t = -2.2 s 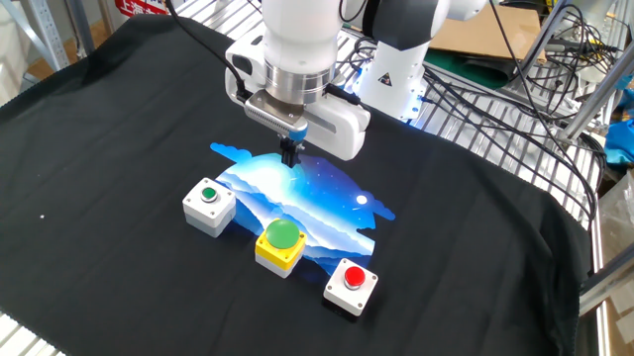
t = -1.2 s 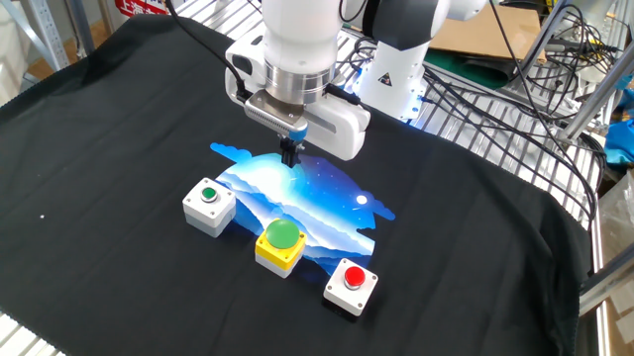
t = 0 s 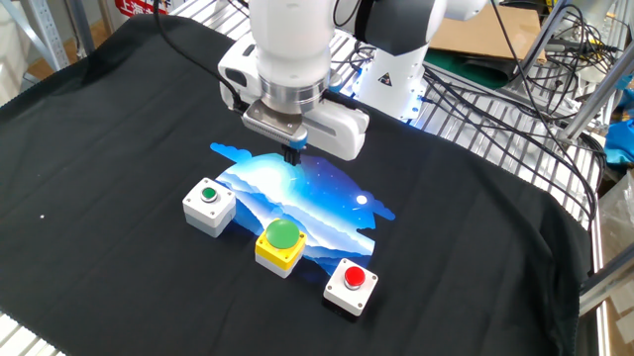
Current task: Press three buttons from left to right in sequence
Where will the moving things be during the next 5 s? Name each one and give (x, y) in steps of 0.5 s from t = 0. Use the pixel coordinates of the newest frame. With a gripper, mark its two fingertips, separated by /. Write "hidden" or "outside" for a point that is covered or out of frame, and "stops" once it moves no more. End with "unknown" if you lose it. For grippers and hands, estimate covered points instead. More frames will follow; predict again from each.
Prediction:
gripper: (292, 160)/(293, 160) (289, 163)/(289, 163) (280, 169)/(280, 169) (266, 169)/(266, 169) (241, 167)/(241, 167) (221, 162)/(221, 162) (206, 155)/(206, 155) (198, 149)/(198, 149) stops

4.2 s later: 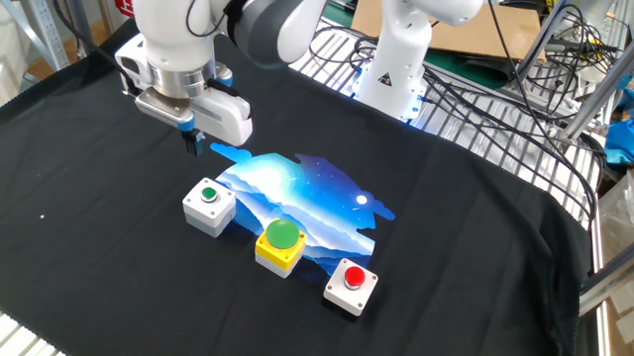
gripper: (197, 152)/(197, 152) (196, 153)/(196, 153) (195, 151)/(195, 151) (198, 152)/(198, 152) (205, 156)/(205, 156) (205, 156)/(205, 156) (205, 156)/(205, 156) (195, 151)/(215, 165) (173, 160)/(211, 180) (164, 173)/(204, 188) (161, 172)/(198, 189)

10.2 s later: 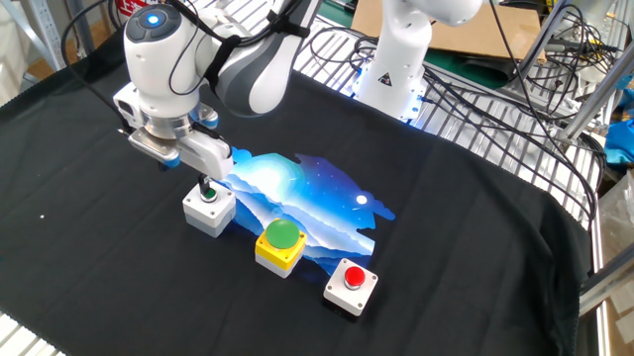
gripper: (170, 171)/(205, 191) (170, 172)/(206, 191) (170, 171)/(206, 191) (171, 172)/(207, 191) (171, 172)/(207, 192) (171, 173)/(206, 193) (171, 173)/(206, 193) (172, 169)/(207, 188) (172, 163)/(209, 183) (189, 167)/(227, 187) (210, 171)/(250, 190)

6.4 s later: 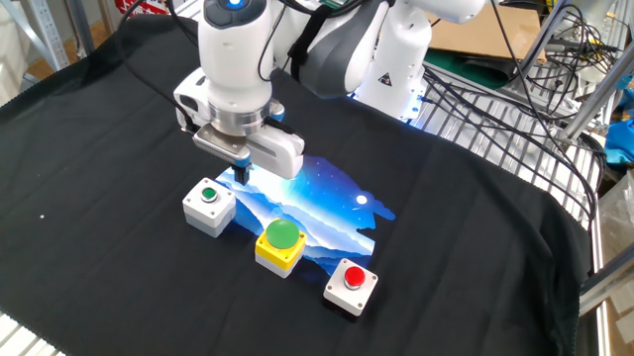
gripper: (210, 171)/(250, 190) (255, 184)/(255, 184) (286, 191)/(286, 191) (288, 190)/(288, 190) (287, 190)/(287, 190) (285, 194)/(285, 194) (284, 208)/(284, 208) (288, 221)/(288, 221) (284, 226)/(284, 226) stops

